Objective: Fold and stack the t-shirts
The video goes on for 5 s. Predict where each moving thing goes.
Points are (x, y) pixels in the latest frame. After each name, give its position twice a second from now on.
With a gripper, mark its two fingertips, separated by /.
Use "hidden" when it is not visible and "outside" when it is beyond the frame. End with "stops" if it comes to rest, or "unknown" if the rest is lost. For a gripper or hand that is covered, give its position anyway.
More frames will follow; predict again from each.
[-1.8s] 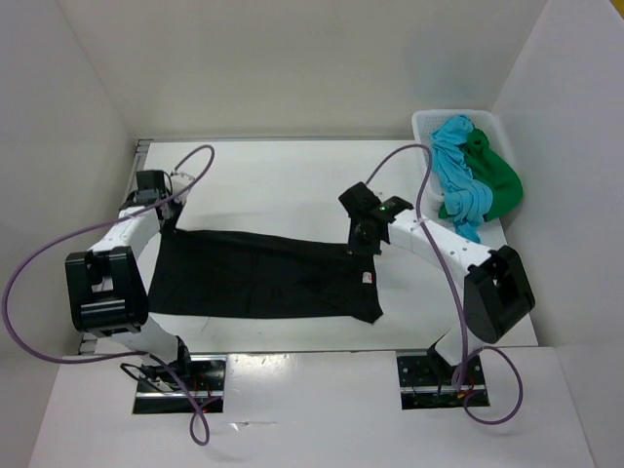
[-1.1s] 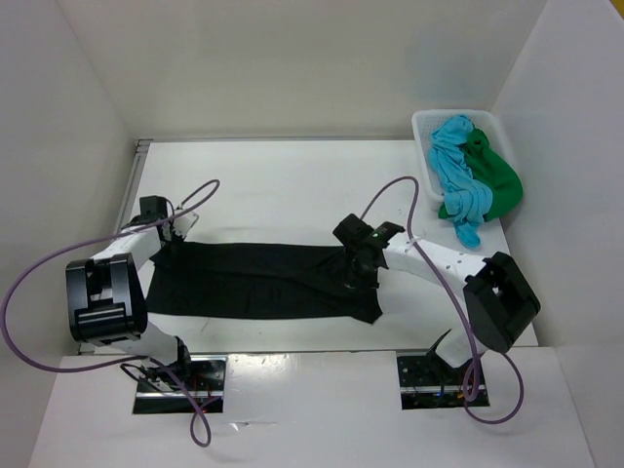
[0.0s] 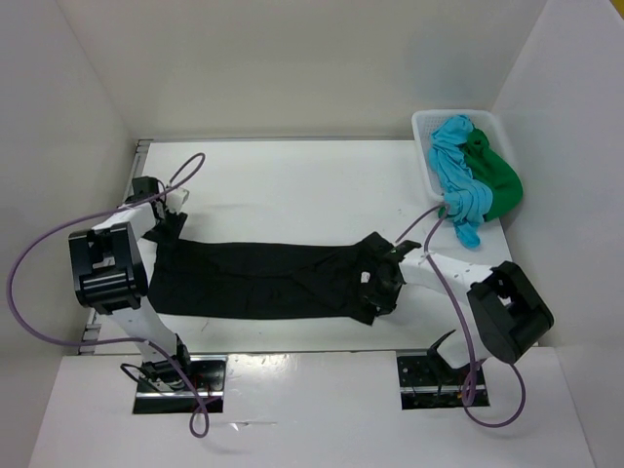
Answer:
black t-shirt: (265, 279) (255, 261) (245, 223) (245, 223) (245, 223) (245, 224) (244, 228) (250, 236) stops
robot's left gripper: (154, 239)/(172, 246) (159, 249)/(162, 251) (153, 267)/(169, 271) (153, 261)/(172, 265) (157, 257)/(177, 261) (158, 254)/(178, 258) (158, 254)/(179, 258) (169, 250)/(188, 255) (173, 255)/(192, 263) (170, 268)/(189, 276) (172, 268)/(190, 277)
robot's right gripper: (367, 308)/(376, 313) (362, 251)/(362, 251) (342, 158)/(366, 164) (297, 202)/(324, 200) (220, 283)/(245, 275) (217, 288)/(241, 280) (236, 291)/(240, 290) (311, 292)/(314, 292) (273, 300)/(294, 298) (249, 298)/(266, 297) (255, 302)/(255, 302)

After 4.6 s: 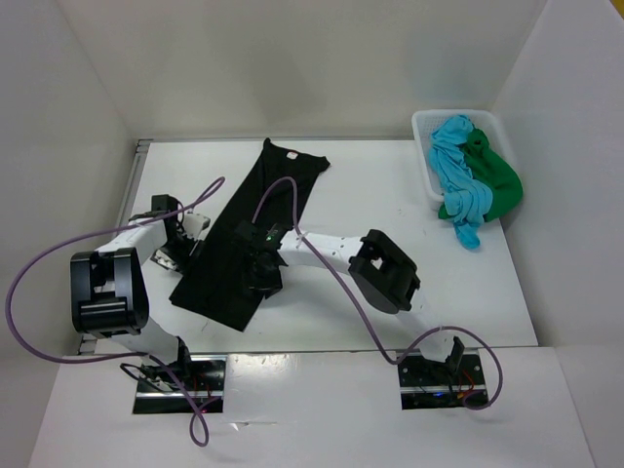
black t-shirt: (250, 236) (255, 236) (270, 238) (287, 242) (288, 245) (288, 245) (288, 245) (288, 245) (288, 245) (288, 243) (286, 224)
robot's left gripper: (171, 268)/(189, 276) (172, 268)/(190, 277) (180, 250)/(198, 260) (232, 250)/(241, 271) (235, 252)/(234, 280) (264, 295)/(249, 315) (260, 331)/(242, 340) (258, 331)/(253, 332) (262, 324)/(262, 324) (262, 316)/(262, 316) (258, 254)/(258, 254)
robot's right gripper: (249, 299)/(265, 297) (257, 302)/(257, 302) (309, 291)/(309, 291) (321, 304)/(335, 307) (334, 312)/(356, 316) (333, 309)/(355, 313) (330, 310)/(352, 314) (329, 310)/(351, 314) (327, 325)/(341, 327) (325, 322)/(325, 322) (321, 266)/(321, 266)

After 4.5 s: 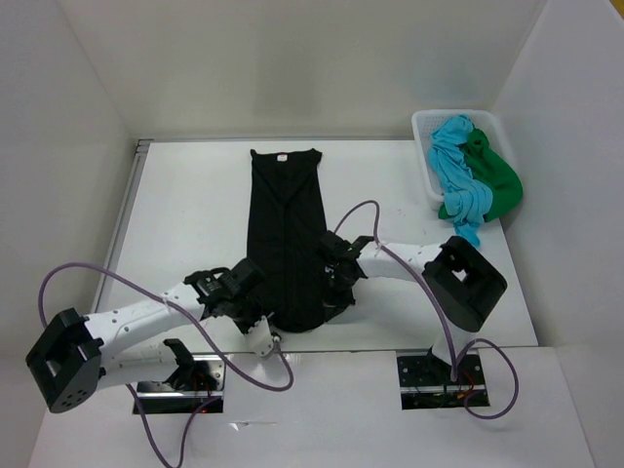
black t-shirt: (288, 243) (286, 224) (286, 213) (287, 211) (287, 211) (287, 211) (287, 211) (287, 211) (286, 212) (283, 223) (280, 235)
robot's left gripper: (262, 314)/(262, 314) (258, 249)/(258, 249) (259, 222)/(259, 222) (258, 215)/(258, 218) (247, 206)/(251, 224) (247, 256)/(241, 277) (253, 253)/(246, 273) (252, 256)/(251, 258) (253, 259)/(253, 259) (246, 276)/(246, 276) (247, 284)/(247, 284)
robot's right gripper: (324, 319)/(324, 319) (321, 262)/(321, 262) (318, 227)/(318, 227) (320, 226)/(330, 227) (335, 216)/(338, 216) (325, 252)/(342, 255) (318, 258)/(335, 262) (319, 263)/(332, 266) (323, 269)/(323, 269) (331, 285)/(331, 285) (325, 298)/(325, 298)

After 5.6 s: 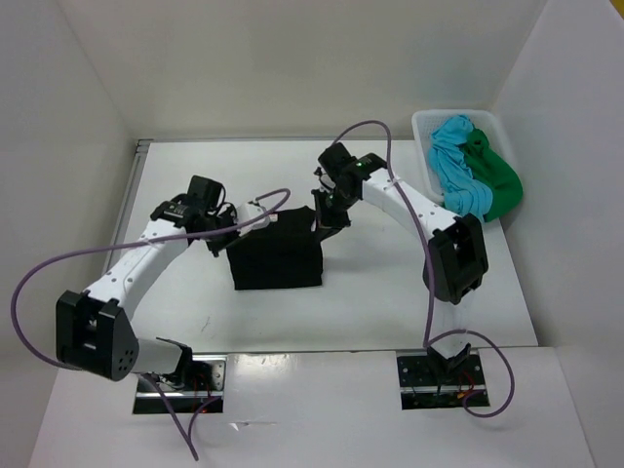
black t-shirt: (277, 250) (277, 246) (277, 240) (277, 238) (277, 238) (277, 238) (277, 238) (278, 238) (265, 229) (220, 200) (190, 182)
robot's left gripper: (234, 246)/(234, 246) (240, 235)/(240, 235) (238, 226)/(238, 226) (227, 193)/(240, 206) (233, 215)/(246, 227) (219, 206)/(238, 218) (226, 245)/(247, 250) (241, 237)/(257, 240) (249, 235)/(249, 235) (199, 199)/(199, 199) (156, 166)/(156, 166)
robot's right gripper: (315, 242)/(315, 242) (310, 230)/(310, 230) (311, 215)/(311, 215) (318, 197)/(319, 198) (302, 213)/(302, 213) (302, 195)/(302, 195) (316, 185)/(325, 184) (336, 189)/(346, 189) (347, 170)/(357, 170) (356, 163)/(367, 163) (369, 183)/(379, 182)

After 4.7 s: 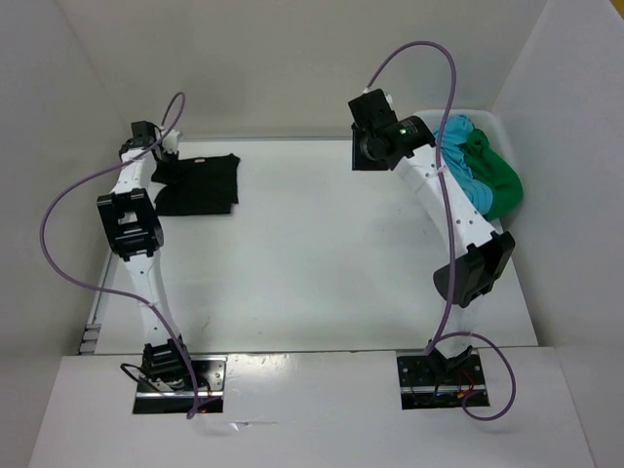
black t-shirt: (198, 185) (186, 180) (174, 174) (164, 170) stops
turquoise t-shirt: (459, 178) (459, 178) (459, 178) (459, 178) (459, 178) (459, 178) (459, 178) (456, 184) (457, 178) (459, 176) (404, 170)
robot's left gripper: (175, 184)/(175, 184) (152, 169)/(152, 169) (123, 170)/(141, 173) (117, 147)/(146, 152) (151, 124)/(179, 133) (251, 160)/(269, 180) (247, 206)/(265, 219) (248, 204)/(266, 218) (248, 204)/(266, 217) (249, 205)/(267, 218) (245, 197)/(264, 210)
robot's right gripper: (360, 166)/(371, 166) (372, 185)/(382, 184) (373, 186)/(385, 186) (372, 186)/(385, 185) (386, 173)/(411, 174) (468, 141)/(494, 154) (475, 178)/(493, 188) (470, 190)/(472, 191) (473, 167)/(473, 167) (479, 150)/(479, 150) (457, 62)/(457, 62)

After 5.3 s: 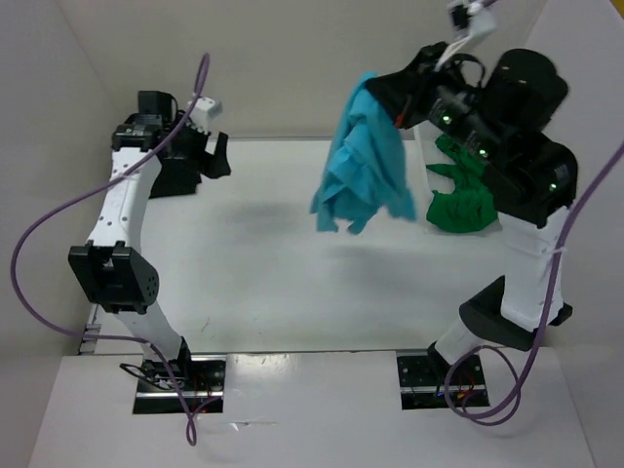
turquoise t-shirt: (364, 166) (291, 242) (281, 264) (280, 264) (265, 263) (287, 232) (299, 239) (324, 246) (348, 245) stops
robot's left gripper: (207, 159)/(231, 172) (176, 179)/(204, 190) (94, 217)/(127, 207) (103, 214)/(133, 204) (107, 206)/(138, 198) (180, 165)/(207, 176) (216, 193)/(236, 215) (261, 267)/(265, 297) (295, 273)/(295, 304) (309, 292)/(307, 321) (311, 284)/(311, 284)
robot's right gripper: (366, 79)/(366, 79) (343, 178)/(372, 176) (204, 271)/(220, 249) (216, 273)/(218, 271) (211, 223)/(211, 223) (319, 117)/(319, 117) (298, 167)/(298, 167) (396, 225)/(396, 225) (404, 207)/(404, 207) stops

